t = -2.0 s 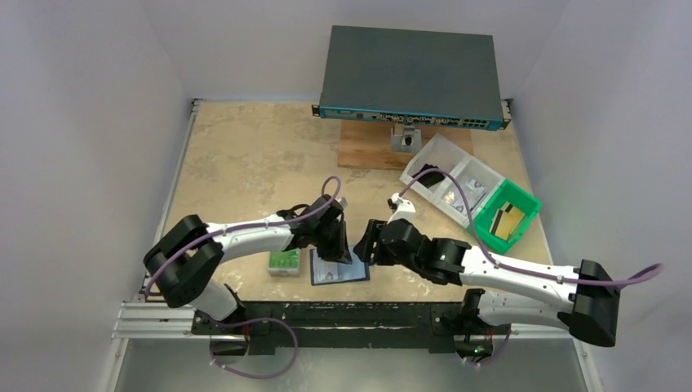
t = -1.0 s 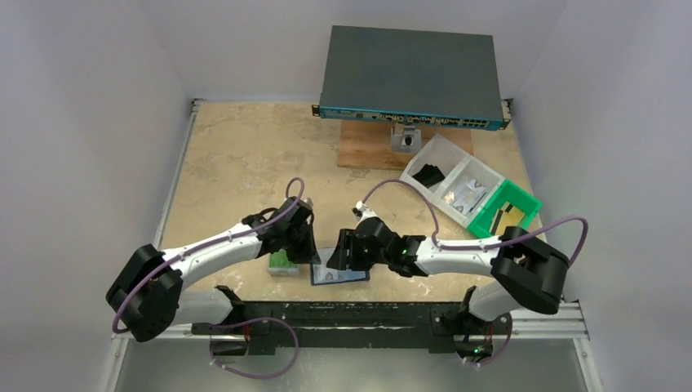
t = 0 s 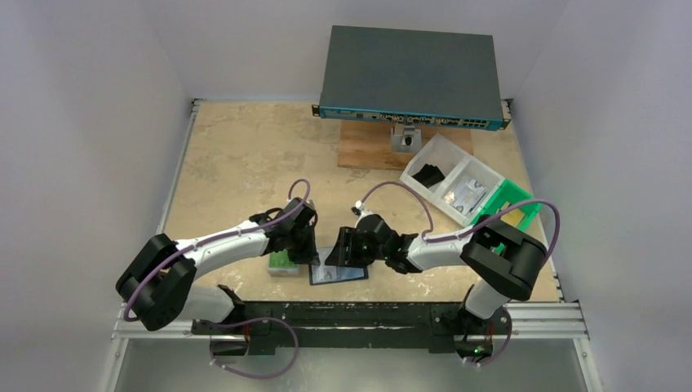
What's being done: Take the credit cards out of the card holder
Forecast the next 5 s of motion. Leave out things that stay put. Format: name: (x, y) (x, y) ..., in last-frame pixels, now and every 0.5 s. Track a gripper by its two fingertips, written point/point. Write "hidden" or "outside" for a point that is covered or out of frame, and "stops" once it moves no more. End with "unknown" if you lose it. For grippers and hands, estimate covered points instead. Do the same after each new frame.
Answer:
silver credit card: (327, 266) (327, 266) (329, 266) (333, 265) (335, 265) (336, 265) (337, 265) (338, 265) (339, 264) stops
robot's right gripper: (327, 262)/(336, 263) (327, 262)/(336, 263) (328, 262)/(335, 263) (337, 262)/(341, 264) (344, 265)/(346, 266) (343, 266)/(344, 267) (346, 265)/(346, 265) (352, 265)/(353, 265) (348, 265)/(349, 266) (349, 267)/(349, 267) (354, 267)/(354, 267)

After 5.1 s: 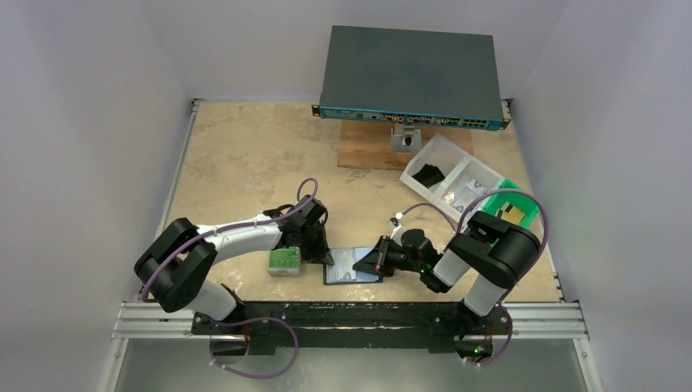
silver credit card: (345, 265) (346, 265) (345, 265) (348, 266) (352, 264) (353, 264) (351, 264) (350, 264) (355, 264) (366, 262) (365, 255)
robot's right gripper: (355, 267)/(355, 267) (356, 267)/(356, 267) (352, 266)/(353, 267) (357, 269)/(357, 269) (362, 265)/(362, 265) (366, 264)/(366, 264) (362, 266)/(364, 267) (357, 267)/(358, 268) (363, 266)/(363, 266) (374, 262)/(374, 262) (374, 258)/(374, 258)

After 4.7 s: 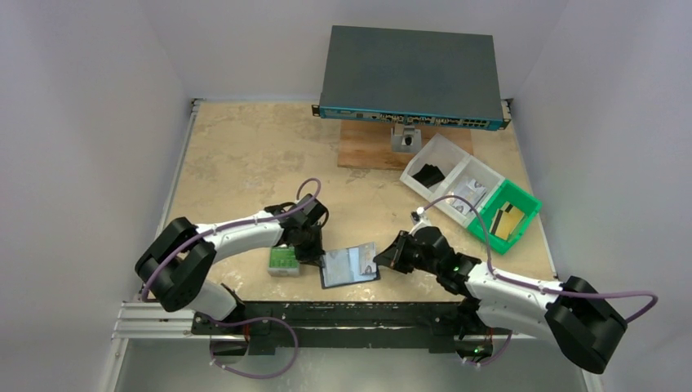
silver credit card: (368, 260) (362, 250) (356, 240) (357, 236) (363, 230) (373, 224) (416, 207) (449, 200) (463, 197) hidden hidden
robot's left gripper: (323, 264)/(323, 264) (327, 251)/(339, 250) (339, 243)/(350, 240) (349, 236)/(352, 235) (358, 230)/(358, 230) (355, 235)/(360, 228) (326, 237)/(345, 233) (318, 240)/(338, 239) (317, 241)/(337, 241) (315, 239)/(337, 239) (299, 241)/(326, 239)
robot's right gripper: (374, 259)/(374, 259) (370, 250)/(370, 250) (364, 240)/(364, 240) (362, 238)/(362, 238) (361, 233)/(364, 237) (368, 234)/(368, 234) (405, 212)/(405, 212) (466, 197)/(466, 197) (464, 185)/(468, 191) (455, 173)/(474, 193) (380, 209)/(405, 218)

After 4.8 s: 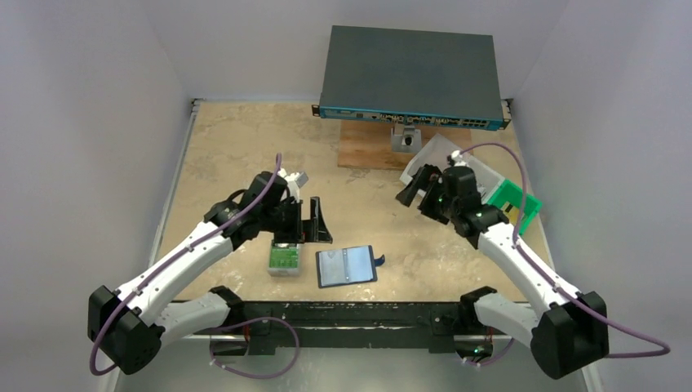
robot's left gripper: (305, 240)/(331, 239) (287, 244)/(316, 239) (279, 250)/(308, 243) (274, 251)/(303, 243) (279, 255)/(308, 248) (295, 254)/(312, 251) (319, 262)/(319, 262) (325, 266)/(325, 266) (328, 266)/(328, 266) (337, 259)/(337, 259) (329, 256)/(329, 256)
robot's right gripper: (399, 195)/(423, 207) (339, 255)/(365, 254) (328, 265)/(347, 261) (328, 266)/(346, 264) (330, 265)/(343, 264) (336, 265)/(336, 265) (338, 265)/(338, 265) (342, 264)/(343, 265) (339, 257)/(344, 258) (345, 256)/(353, 256) (332, 262)/(342, 261)

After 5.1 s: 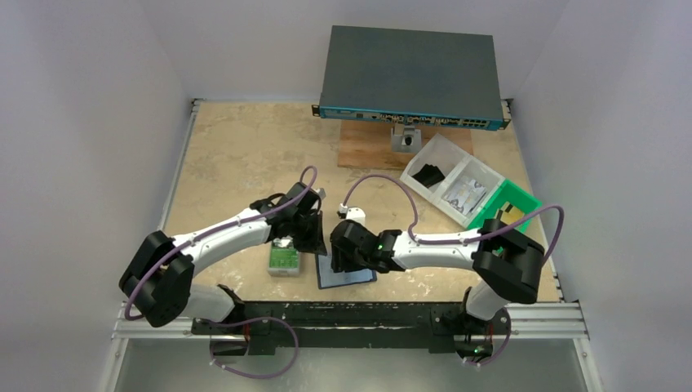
robot's left gripper: (326, 253)/(326, 253) (324, 255)/(324, 255) (327, 266)/(327, 266) (335, 270)/(335, 270) (340, 268)/(340, 268) (360, 263)/(360, 263) (364, 265)/(365, 265) (352, 254)/(353, 254) (328, 264)/(328, 264) stops
robot's right gripper: (333, 264)/(342, 263) (342, 267)/(342, 267) (344, 267)/(344, 267) (341, 267)/(343, 267) (343, 253)/(353, 255) (369, 242)/(379, 245) (375, 249)/(386, 252) (357, 255)/(369, 256) (336, 264)/(345, 264) stops

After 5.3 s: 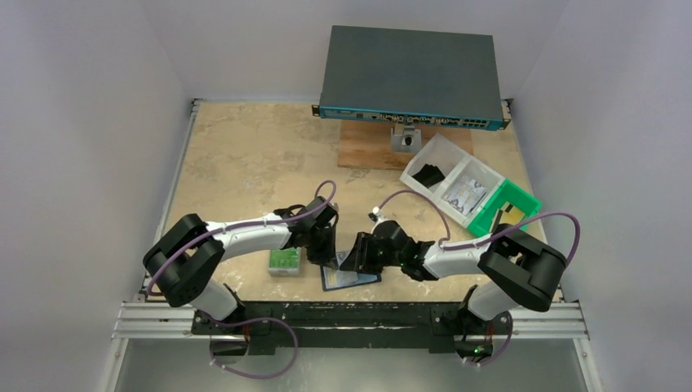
silver credit card: (341, 270) (347, 268) (349, 268) (350, 267) (353, 267) (355, 265) (361, 257) (369, 248) (378, 237) (422, 207) (461, 199)
robot's left gripper: (337, 267)/(337, 267) (339, 267)/(339, 267) (339, 267)/(339, 267) (339, 267)/(339, 267) (338, 267)/(338, 267) (338, 267)/(338, 267) (338, 267)/(338, 267) (333, 265)/(333, 265) (322, 242)/(345, 244) (308, 243)/(332, 247) (305, 245)/(329, 250)
robot's right gripper: (341, 267)/(347, 269) (353, 264)/(359, 267) (357, 268)/(358, 269) (357, 268)/(357, 268) (362, 265)/(362, 265) (358, 267)/(359, 267) (366, 261)/(366, 261) (375, 254)/(375, 254) (381, 238)/(381, 238) (428, 199)/(428, 199) (465, 194)/(465, 194)

